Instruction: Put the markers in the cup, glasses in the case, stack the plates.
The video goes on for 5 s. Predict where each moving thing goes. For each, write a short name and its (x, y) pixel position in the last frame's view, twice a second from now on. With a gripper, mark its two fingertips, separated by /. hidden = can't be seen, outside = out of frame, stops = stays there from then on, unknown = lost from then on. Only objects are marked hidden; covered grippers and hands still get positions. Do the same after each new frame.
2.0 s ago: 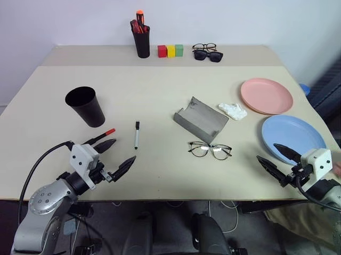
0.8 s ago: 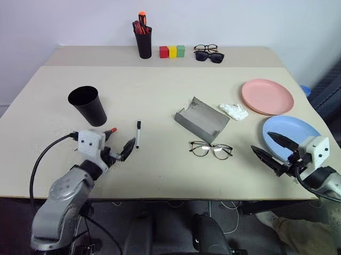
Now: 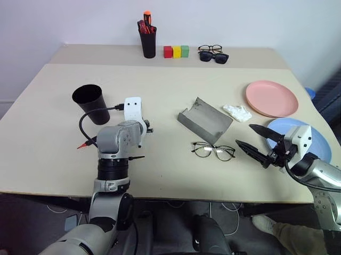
white marker with black cap: (141, 133) hidden (86, 58) (79, 68) hidden hidden (88, 105) (87, 105) (92, 103) hidden hidden
red and black marker: (99, 138) (97, 138) (99, 137) (98, 138) (97, 138) (96, 138) (94, 139) (100, 148) (111, 113) (80, 56) hidden
blue plate: (299, 143) (297, 143) (300, 145) (298, 143) (297, 143) (295, 141) (294, 140) (293, 139) (297, 143) stops
left gripper: (133, 122)/(147, 122) (140, 100)/(144, 100) (82, 44)/(85, 44) (73, 54)/(77, 54) (75, 68)/(92, 69) (91, 101)/(103, 107) (104, 129)/(112, 141) (113, 135)/(117, 141) (118, 98)/(120, 100) (75, 35)/(79, 35) (72, 64)/(93, 66)
right gripper: (249, 125)/(235, 140) (244, 121)/(231, 136) (206, 106)/(197, 125) (205, 107)/(196, 126) (206, 108)/(196, 127) (206, 109)/(196, 126) (206, 109)/(196, 126) (208, 109)/(197, 126) (206, 108)/(195, 125) (199, 106)/(190, 126) (201, 108)/(191, 129)

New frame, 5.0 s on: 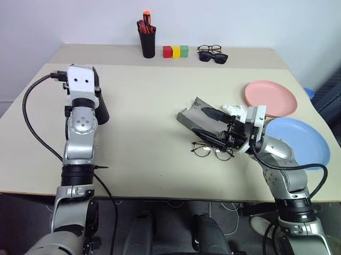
red and black marker: hidden (92, 101) (96, 99) stops
grey glasses case: (205, 121) (203, 121) (208, 121) (212, 119) (212, 119) (212, 119) (210, 120) (204, 123) stops
blue plate: (297, 143) (296, 142) (302, 146) stops
left gripper: (72, 64)/(93, 66) (169, 74)/(181, 92) (186, 112)/(183, 132) (191, 109)/(184, 127) (185, 112)/(182, 116) (196, 101)/(191, 111) (202, 100)/(196, 113) (201, 106)/(196, 122) (196, 107)/(190, 124) (190, 113)/(184, 129) (186, 120)/(182, 128)
right gripper: (201, 108)/(191, 129) (221, 115)/(208, 132) (235, 118)/(218, 134) (248, 126)/(228, 141) (251, 124)/(230, 139) (249, 122)/(229, 138) (249, 121)/(229, 136) (248, 120)/(228, 135) (248, 126)/(228, 141) (249, 134)/(229, 150) (270, 146)/(249, 160)

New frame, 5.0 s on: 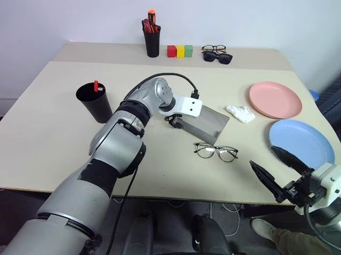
white marker with black cap: (102, 103) (102, 103) (102, 103) (102, 103) (102, 103) (98, 104) (96, 105) (97, 105) (98, 104) (96, 105) (95, 106)
red and black marker: (98, 100) (98, 100) (98, 100) (98, 100) (97, 101) (94, 102) (92, 102) (93, 102) (94, 101) (93, 102) (91, 103)
grey glasses case: (202, 122) (196, 120) (189, 130) (193, 130) (195, 130) (193, 129) (191, 129) (192, 129) (193, 129) (191, 129) (190, 129)
thin-framed clear eyeglasses: (216, 152) (216, 152) (215, 157) (214, 158) (214, 159) (211, 158) (210, 157) (211, 157) (211, 157) (210, 157) (207, 154)
blue plate: (302, 146) (302, 146) (301, 146) (301, 145) (300, 145) (296, 143) (294, 141) (295, 141) (296, 142) (294, 141) (291, 140)
crumpled white tissue: (241, 114) (241, 114) (241, 114) (241, 113) (240, 113) (236, 112) (234, 112) (235, 112) (235, 112) (234, 112) (232, 111)
left gripper: (186, 120)/(182, 128) (184, 126)/(181, 129) (173, 135)/(170, 139) (180, 139)/(178, 142) (184, 138)/(183, 144) (185, 126)/(187, 144) (167, 135)/(169, 159) (153, 141)/(154, 166) (140, 146)/(139, 173) stops
right gripper: (270, 146)/(249, 160) (271, 142)/(250, 157) (264, 141)/(244, 156) (262, 143)/(242, 158) (257, 145)/(239, 160) (238, 145)/(225, 162) (223, 144)/(215, 163) (214, 143)/(210, 161) (205, 141)/(205, 160) (207, 146)/(207, 165) (208, 154)/(208, 156)

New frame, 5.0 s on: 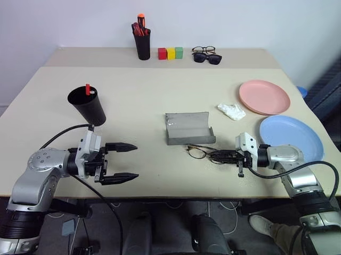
grey glasses case: (190, 129) (188, 129) (188, 129) (188, 129) (189, 130) (192, 130) (195, 134) (198, 139) stops
thin-framed clear eyeglasses: (207, 154) (209, 134) (194, 119) (191, 127) (192, 129) (194, 129) (196, 133) hidden hidden hidden hidden
blue plate: (291, 140) (291, 138) (292, 139) (292, 139) (293, 140) (296, 142) stops
left gripper: (138, 148)/(139, 175) (139, 145)/(140, 172) (141, 145)/(143, 172) (139, 137)/(144, 164) (138, 109)/(143, 121) (159, 93)/(161, 97) (177, 112)/(178, 115) (183, 135)/(184, 138) (199, 125)/(200, 127) (224, 125)/(227, 149) (220, 120)/(224, 145)
right gripper: (208, 154)/(208, 156) (210, 135)/(210, 138) (194, 118)/(194, 122) (192, 117)/(192, 135) (224, 133)/(217, 155) (252, 145)/(234, 164) (259, 148)/(238, 165) (257, 146)/(237, 163) (281, 139)/(255, 150) (283, 140)/(259, 148) (271, 143)/(265, 145)

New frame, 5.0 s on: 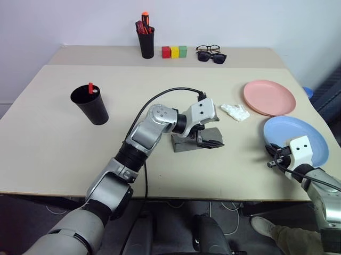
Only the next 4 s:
white marker with black cap: (97, 104) (95, 105) (92, 106) (91, 106) (92, 107) (92, 107) (93, 107) (91, 108) (91, 109)
red and black marker: (93, 101) (91, 102) (88, 103) (87, 104) (88, 104) (88, 104) (88, 104) (87, 106) (86, 107)
blue plate: (296, 142) (287, 117) (277, 93) (264, 94) (264, 94) (264, 94) (265, 94) (262, 94) (261, 93)
crumpled white tissue: (235, 112) (234, 111) (232, 111) (231, 110) (232, 109) (233, 108) (258, 69) (246, 94) (244, 93)
left gripper: (220, 120)/(224, 145) (210, 119)/(217, 142) (200, 118)/(209, 140) (192, 118)/(202, 139) (185, 118)/(197, 138) (180, 118)/(192, 137) (181, 118)/(196, 135) (170, 116)/(186, 134) (145, 130)/(163, 145)
right gripper: (271, 143)/(265, 145) (263, 119)/(258, 121) (255, 94)/(251, 97) (248, 94)/(240, 100) (240, 103)/(234, 107) (233, 110)/(229, 112) (257, 74)/(254, 76) (272, 72)/(255, 81) (277, 134)/(264, 143)

